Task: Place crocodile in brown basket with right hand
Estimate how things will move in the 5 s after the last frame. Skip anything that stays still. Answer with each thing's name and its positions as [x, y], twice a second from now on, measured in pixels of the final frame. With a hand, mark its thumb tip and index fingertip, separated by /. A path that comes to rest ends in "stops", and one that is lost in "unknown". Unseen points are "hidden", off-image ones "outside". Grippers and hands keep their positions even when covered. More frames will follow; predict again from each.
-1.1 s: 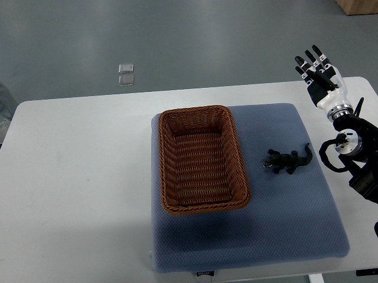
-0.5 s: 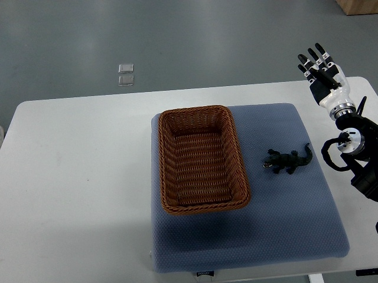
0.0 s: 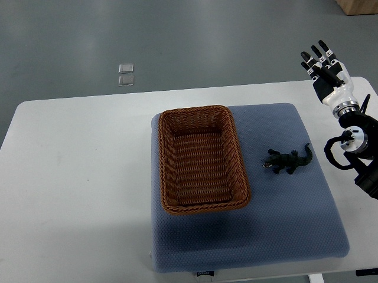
dark toy crocodile: [288, 160] [288, 160] [288, 160] [288, 160] [288, 160] [288, 160] [288, 160] [301, 143] [269, 98] [203, 133] [201, 146]
black and white robot hand: [315, 68]/[320, 41] [305, 65]/[318, 28] [295, 134]/[263, 96] [303, 166]/[266, 136] [300, 173]/[270, 146] [298, 172]/[272, 151] [301, 170]/[278, 151] [314, 153]/[291, 133] [283, 109]/[259, 87] [219, 140]/[193, 123] [216, 153]/[190, 136]

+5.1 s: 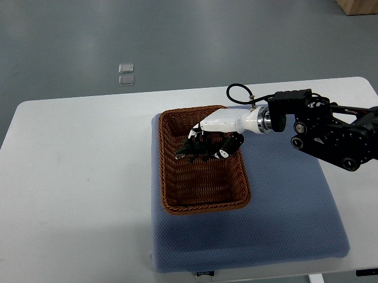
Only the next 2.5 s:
dark toy crocodile: [200, 149] [203, 157] stops
black and white robot hand: [215, 156]/[189, 139] [219, 156]/[190, 143] [250, 126]/[233, 106] [281, 97]/[276, 70] [302, 78]/[306, 47] [288, 96]/[290, 67]

